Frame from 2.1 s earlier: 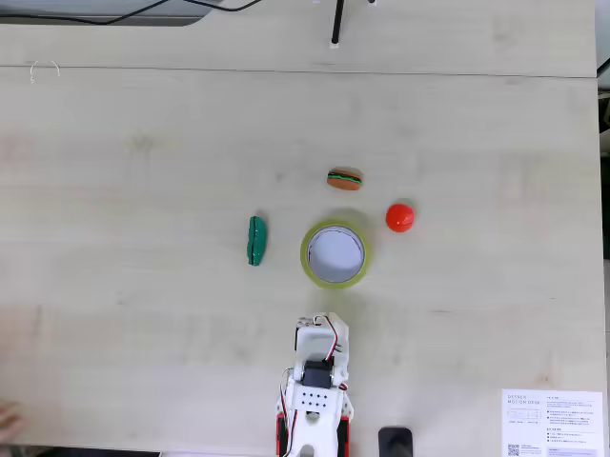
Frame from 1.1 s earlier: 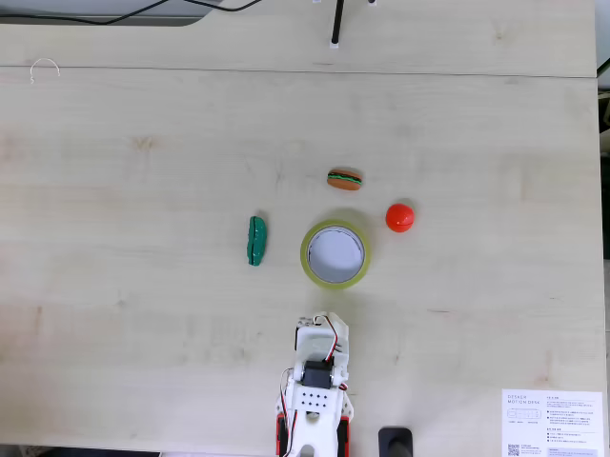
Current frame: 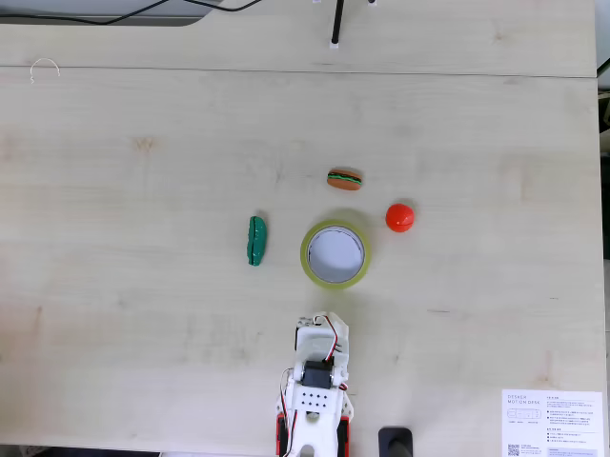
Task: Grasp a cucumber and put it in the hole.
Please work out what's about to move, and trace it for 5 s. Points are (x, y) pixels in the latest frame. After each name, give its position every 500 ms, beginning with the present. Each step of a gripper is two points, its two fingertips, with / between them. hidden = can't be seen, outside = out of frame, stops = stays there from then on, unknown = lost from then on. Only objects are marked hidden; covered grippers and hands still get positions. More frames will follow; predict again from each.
gripper: (332, 316)/(332, 316) (334, 301)/(334, 301) (339, 278)/(339, 278) (343, 236)/(318, 234) (306, 233)/(255, 244) (279, 238)/(228, 257) (265, 242)/(222, 250) (265, 240)/(226, 243) (266, 240)/(230, 243) (268, 236)/(235, 237) (268, 235)/(247, 236)

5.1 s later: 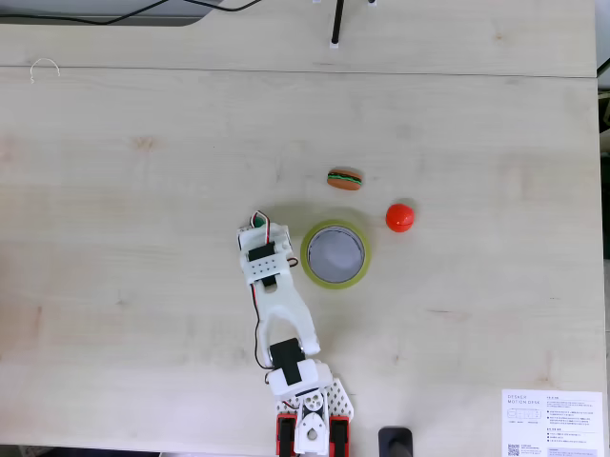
green toy cucumber: (259, 242) (261, 244) (263, 249) (264, 253) hidden (287, 309) stops
gripper: (268, 236)/(251, 237) (270, 241)/(260, 241) (269, 241)/(263, 241) (268, 240)/(262, 241) (287, 239)/(287, 239) (317, 237)/(317, 237) (318, 267)/(301, 263) (318, 297)/(290, 306) (299, 294)/(261, 330) (293, 296)/(267, 325) (289, 306)/(275, 329)

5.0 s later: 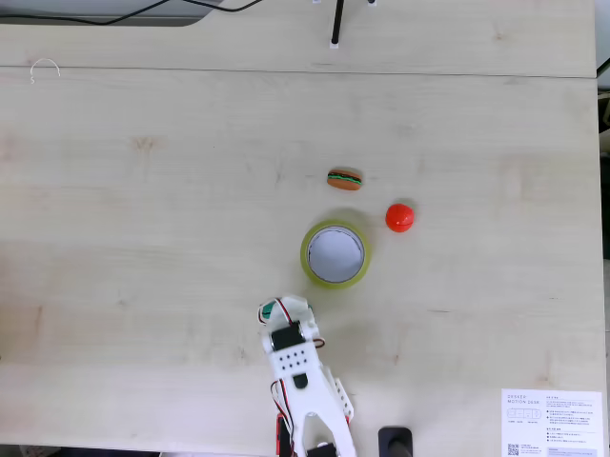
green toy cucumber: (287, 309) (287, 309) hidden (290, 311) (290, 311) hidden hidden hidden (273, 267) (311, 246) (330, 240)
gripper: (289, 306)/(275, 329) (286, 296)/(271, 321) (286, 294)/(272, 318) (288, 299)/(277, 317) (290, 305)/(283, 316) (289, 304)/(285, 311) (288, 302)/(285, 308) (284, 290)/(280, 296) (285, 260)/(280, 264) (325, 243)/(318, 243) (339, 239)/(332, 238)

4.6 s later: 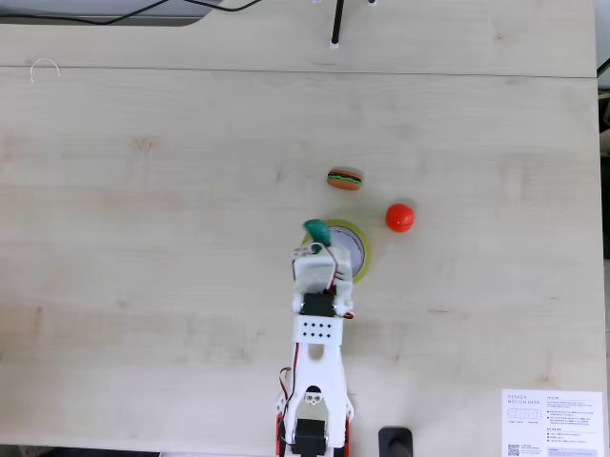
green toy cucumber: (320, 243) (333, 240) (329, 245) stops
gripper: (330, 242)/(323, 241) (341, 238)/(334, 237) (352, 229)/(305, 216) (362, 230)/(316, 215) (356, 258)/(329, 249) (350, 284)/(342, 281) (345, 300)/(340, 298) (341, 310)/(333, 308) (339, 317)/(339, 317) stops

